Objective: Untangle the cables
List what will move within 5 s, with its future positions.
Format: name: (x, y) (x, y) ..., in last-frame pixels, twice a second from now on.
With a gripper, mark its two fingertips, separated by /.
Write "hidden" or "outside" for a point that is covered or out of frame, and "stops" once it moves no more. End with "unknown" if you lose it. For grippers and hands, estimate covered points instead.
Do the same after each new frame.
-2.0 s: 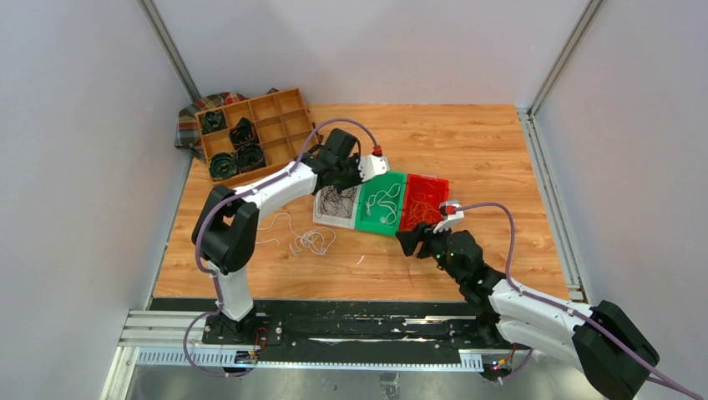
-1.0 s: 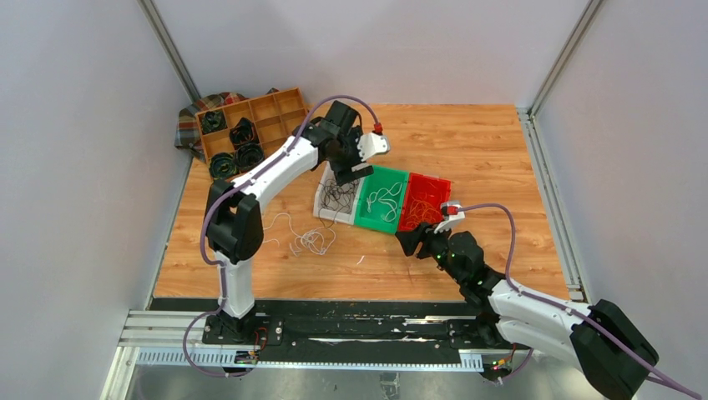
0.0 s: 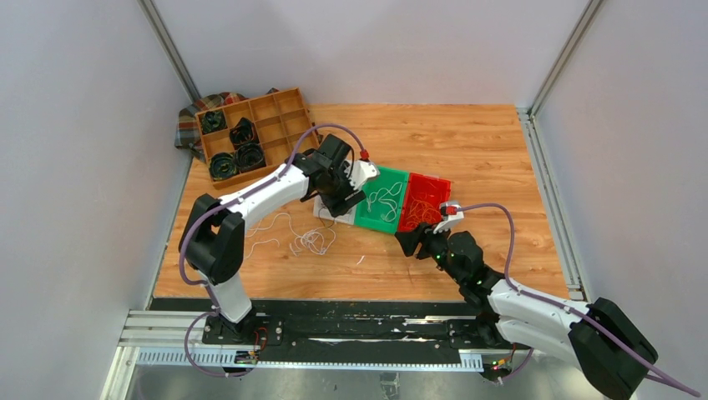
tangled white cable: (294, 236) (294, 236) (294, 236) (294, 236) (293, 236) (289, 235) (285, 234) (290, 233) (298, 231) (306, 229) (311, 229)
robot's left gripper: (336, 195)/(346, 213) (346, 193)/(346, 193) (350, 175)/(350, 175) (343, 185)/(344, 185) (341, 172)/(351, 190) (337, 158)/(352, 185) (271, 169)/(289, 192) (255, 196)/(266, 218) (258, 206)/(258, 206) (279, 187)/(279, 187) (293, 187)/(293, 187)
robot's right gripper: (397, 232)/(411, 229) (399, 231)/(411, 229) (399, 231)/(412, 229) (399, 230)/(412, 229) (400, 230)/(412, 229) (399, 231)/(410, 229) (399, 231)/(411, 229) (399, 232)/(411, 230) (399, 232)/(410, 230) (377, 219)/(397, 209) (310, 204)/(330, 182)

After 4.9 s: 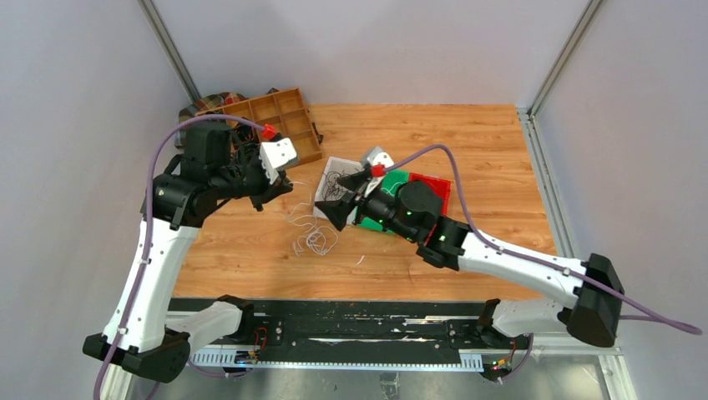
tangled white cable: (311, 229) (312, 228) (311, 224) (298, 200) (288, 178) (288, 164) (298, 166) (317, 212) (323, 233) (325, 246) (325, 257)
robot's left gripper: (293, 188)/(293, 188) (296, 181)/(296, 181) (296, 158)/(296, 158) (278, 110)/(278, 110) (252, 58)/(252, 58) (253, 51)/(253, 51) (253, 60)/(253, 60) (269, 162)/(269, 162) (289, 204)/(296, 220) (302, 215)/(306, 240) (309, 222)/(316, 244)
robot's right gripper: (316, 201)/(336, 180) (297, 201)/(316, 183) (297, 200)/(315, 185) (318, 221)/(336, 207) (331, 227)/(349, 213) (306, 223)/(323, 199) (293, 221)/(299, 213) (317, 208)/(318, 207) (319, 216)/(320, 215) (312, 229)/(313, 228) (304, 226)/(305, 225)

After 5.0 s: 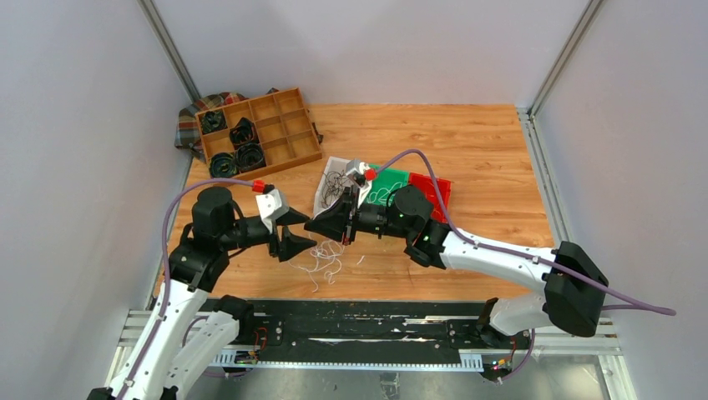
tangled white cable: (324, 259) (319, 256) (319, 247) (319, 245) (320, 241) (322, 230) (323, 220) (322, 215) (316, 214) stops
robot's left gripper: (310, 221)/(317, 242) (321, 236)/(321, 236) (322, 225)/(322, 225) (325, 218)/(325, 218) (326, 216)/(326, 216) (328, 198)/(328, 198) (317, 174)/(317, 174) stops
robot's right gripper: (304, 226)/(304, 225) (301, 224)/(301, 222) (324, 240)/(327, 226) (309, 238)/(311, 230) (310, 229)/(310, 226) (323, 221)/(324, 220) (335, 250)/(338, 246) (330, 230)/(338, 214) (316, 226)/(325, 210) (310, 230)/(320, 210) (312, 215)/(316, 209)

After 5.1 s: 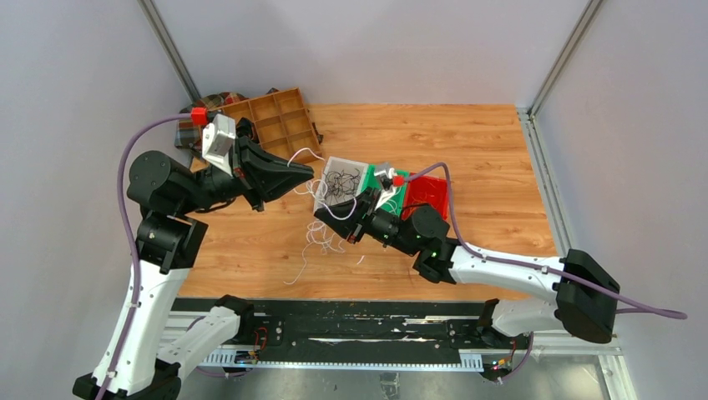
tangled white cable: (317, 212) (326, 218) (324, 222) (318, 243) (317, 244) (323, 232) (324, 219) (322, 231) (319, 249) (320, 227) (315, 228)
robot's left gripper: (312, 172)/(312, 172) (297, 158)/(297, 158) (311, 178)/(311, 178) (310, 193)/(310, 193) (310, 197)/(310, 197) (307, 210)/(307, 210) (302, 217)/(302, 217) (302, 232)/(302, 232) (302, 232)/(302, 232) (298, 195)/(298, 195) (294, 185)/(294, 185)
robot's right gripper: (315, 212)/(316, 211) (355, 223)/(355, 222) (329, 240)/(339, 222) (339, 209)/(353, 174) (305, 201)/(322, 171) (318, 153)/(350, 133) (382, 129)/(405, 119) (367, 143)/(389, 130) (301, 187)/(317, 162) (333, 202)/(352, 174) (336, 200)/(354, 176)

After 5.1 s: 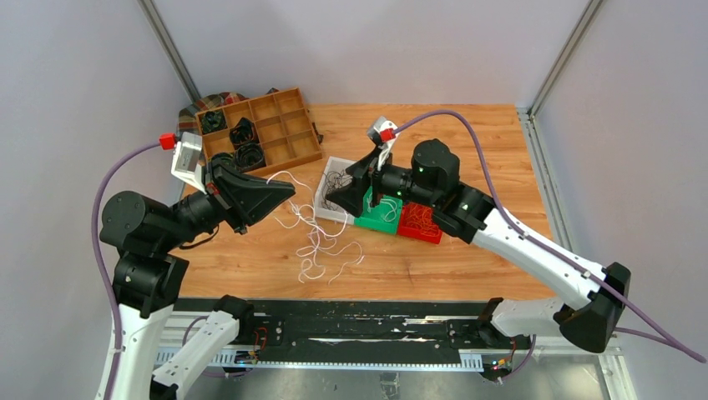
tangled white cable: (314, 230) (298, 219) (284, 211) (286, 212) (290, 213) (276, 207) (252, 196) (262, 205) (272, 215) (282, 223) (286, 226)
robot's left gripper: (294, 185)/(294, 185) (263, 167)/(263, 167) (252, 166)/(252, 166) (252, 166)/(252, 166) (242, 159)/(242, 159) (231, 150)/(231, 150) (217, 143)/(217, 143) (239, 153)/(239, 153) (251, 163)/(251, 163) stops
robot's right gripper: (327, 196)/(345, 172) (342, 215)/(357, 190) (307, 252)/(318, 221) (291, 234)/(301, 213) (320, 232)/(320, 231) (374, 241)/(375, 240) (413, 248)/(415, 247) (331, 214)/(348, 193) (292, 211)/(306, 181) (280, 218)/(293, 192) (286, 195)/(287, 194)

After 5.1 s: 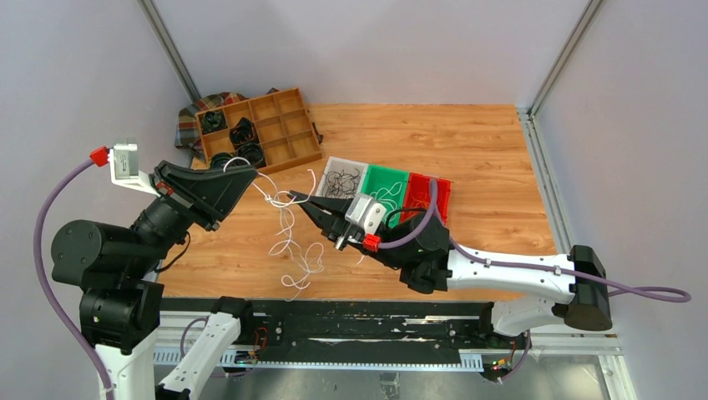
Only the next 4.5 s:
tangled white cable: (287, 227) (290, 222) (293, 219) (286, 219) (278, 221) (278, 221) (277, 216) (283, 215) (285, 221) (287, 225)
robot's right gripper: (287, 194)/(288, 193) (319, 177)/(320, 176) (337, 176)/(338, 175) (315, 222)/(326, 197) (312, 229)/(322, 193) (294, 226)/(294, 200) (289, 202)/(289, 201) (300, 175)/(300, 174) (295, 212)/(296, 209) (308, 210)/(317, 185)

